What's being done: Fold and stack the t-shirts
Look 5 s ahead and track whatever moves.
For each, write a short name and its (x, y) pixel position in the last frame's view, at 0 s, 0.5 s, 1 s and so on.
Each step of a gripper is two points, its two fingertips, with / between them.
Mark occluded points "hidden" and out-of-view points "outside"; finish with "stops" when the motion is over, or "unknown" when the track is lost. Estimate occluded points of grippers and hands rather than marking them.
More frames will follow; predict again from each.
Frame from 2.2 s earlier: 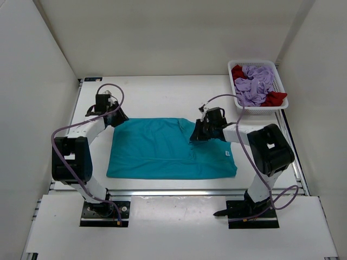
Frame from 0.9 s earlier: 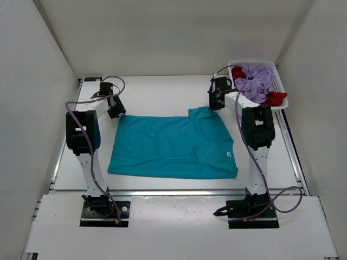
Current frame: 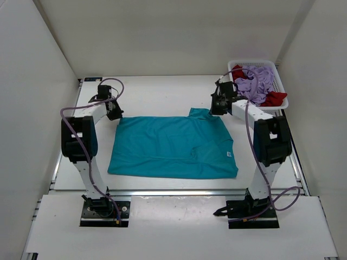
teal t-shirt: (172, 146) (172, 150) (172, 155) (172, 157) (172, 157) (172, 157) (172, 157) (172, 157) (171, 161) (173, 159) (176, 156)
robot's left gripper: (121, 117)/(121, 117) (116, 119)/(116, 119) (113, 133)/(113, 133) (111, 136)/(113, 135) (141, 142)/(143, 142) (141, 150)/(143, 149) (141, 148)/(143, 148) (142, 145)/(143, 145) (139, 144)/(140, 143) (149, 148)/(151, 147) (136, 153)/(137, 152)
robot's right gripper: (210, 113)/(211, 113) (214, 131)/(216, 131) (217, 153)/(219, 153) (218, 165)/(222, 165) (192, 160)/(195, 159) (192, 157)/(196, 155) (196, 158)/(198, 158) (191, 158)/(192, 157) (182, 173)/(187, 171) (216, 149)/(217, 149) (223, 138)/(225, 138)

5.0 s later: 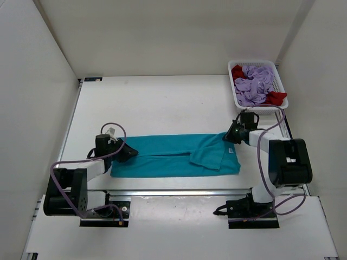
teal t-shirt: (176, 155) (176, 153) (177, 153) (169, 143) (160, 132) (157, 125) (165, 125) (173, 124) (173, 124) (173, 124) (174, 131)
robot's left gripper: (136, 153)/(137, 152) (135, 145)/(137, 143) (137, 142)/(139, 141) (149, 145)/(151, 144) (144, 148)/(147, 148) (135, 151)/(142, 148) (133, 150)/(138, 148) (143, 160)/(150, 159) (147, 168)/(155, 167) (157, 167)/(160, 167) (155, 171)/(155, 171)
robot's right gripper: (223, 138)/(225, 138) (208, 134)/(211, 134) (222, 136)/(223, 137) (195, 133)/(196, 133) (164, 94)/(169, 93) (164, 153)/(170, 151) (154, 151)/(156, 151) (193, 146)/(198, 147) (198, 165)/(203, 166) (195, 163)/(200, 164) (194, 170)/(195, 170)

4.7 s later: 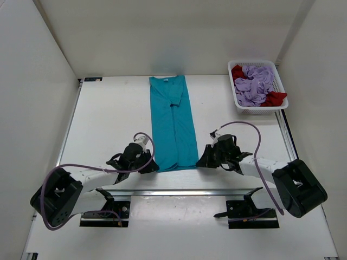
teal t-shirt: (173, 124) (175, 137) (176, 127) (176, 121) (176, 120) (174, 128) (172, 135) (172, 136) stops
robot's left gripper: (158, 167)/(158, 167) (152, 182)/(152, 182) (153, 145)/(153, 145) (158, 121)/(158, 121) (161, 122)/(164, 121) (158, 150)/(160, 149) (147, 160)/(151, 159) (152, 165)/(155, 164) (148, 164)/(151, 163) stops
robot's right gripper: (196, 164)/(197, 165) (193, 185)/(194, 185) (197, 143)/(198, 143) (195, 119)/(196, 119) (194, 124)/(195, 124) (188, 150)/(189, 150) (186, 160)/(187, 160) (164, 148)/(165, 148) (164, 133)/(165, 133) (163, 136)/(164, 136) (159, 133)/(160, 133)

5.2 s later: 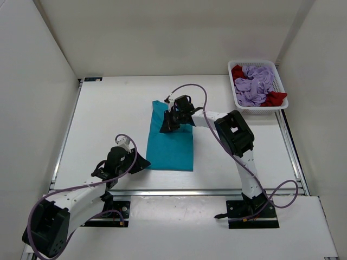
teal t-shirt: (170, 137) (170, 137) (170, 137) (171, 139) (174, 149) (179, 139) (180, 125) (178, 118) (178, 120) (183, 127) (182, 127)
robot's left gripper: (146, 164)/(150, 163) (141, 162)/(146, 161) (143, 168)/(148, 167) (147, 167)/(147, 167) (146, 179)/(146, 179) (161, 128)/(161, 128) (157, 113)/(157, 113) (152, 104)/(155, 102) (169, 136)/(171, 135) (166, 140)/(169, 139) (167, 113)/(171, 111)
robot's right gripper: (160, 132)/(161, 132) (166, 132)/(170, 131) (192, 167)/(198, 167) (189, 169)/(190, 169) (189, 188)/(190, 188) (199, 137)/(201, 137) (202, 109)/(203, 110) (197, 105)/(198, 105) (196, 125)/(197, 125) (198, 128)/(199, 128) (201, 120)/(202, 120)

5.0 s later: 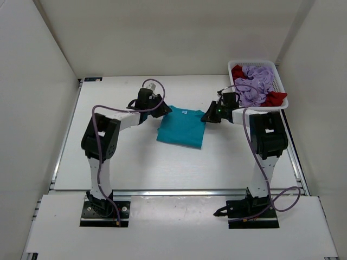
teal t-shirt: (182, 127) (182, 125) (182, 125) (158, 123) (113, 116) (101, 98) (95, 98) (93, 99) stops
robot's left gripper: (168, 112)/(171, 111) (156, 119)/(161, 116) (164, 122)/(170, 120) (134, 121)/(134, 121) (110, 122)/(110, 122) (88, 102)/(88, 102) (80, 113)/(80, 99) (109, 107)/(109, 107) (177, 146)/(180, 147) (168, 163)/(173, 165) (168, 164)/(172, 165)
robot's right gripper: (201, 119)/(202, 119) (197, 114)/(200, 116) (195, 114)/(202, 116) (194, 132)/(200, 134) (182, 156)/(188, 156) (181, 157)/(187, 158) (178, 162)/(184, 161) (182, 159)/(183, 159) (232, 99)/(234, 99) (253, 96)/(262, 102) (253, 94)/(256, 96)

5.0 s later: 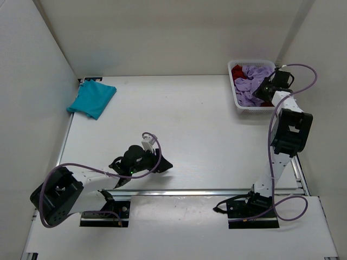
lavender t-shirt: (254, 86) (250, 83) (221, 84) (203, 139) (197, 157) (173, 128) (168, 117) (175, 140) (168, 131) (163, 125) (163, 125)
robot's left gripper: (168, 164)/(173, 165) (168, 162)/(173, 163) (143, 146)/(148, 144) (147, 160)/(155, 160) (148, 166)/(155, 166) (144, 113)/(144, 113) (109, 75)/(109, 75) (114, 83)/(114, 83) (140, 86)/(146, 84) (123, 127)/(127, 124) (113, 156)/(118, 150)
robot's right gripper: (253, 94)/(256, 95) (261, 52)/(263, 52) (245, 39)/(247, 37) (226, 100)/(226, 100) (226, 95)/(227, 95) (219, 91)/(220, 91) (235, 93)/(237, 91) (230, 101)/(231, 101) (212, 87)/(216, 89) (208, 117)/(214, 118) (204, 140)/(210, 141)

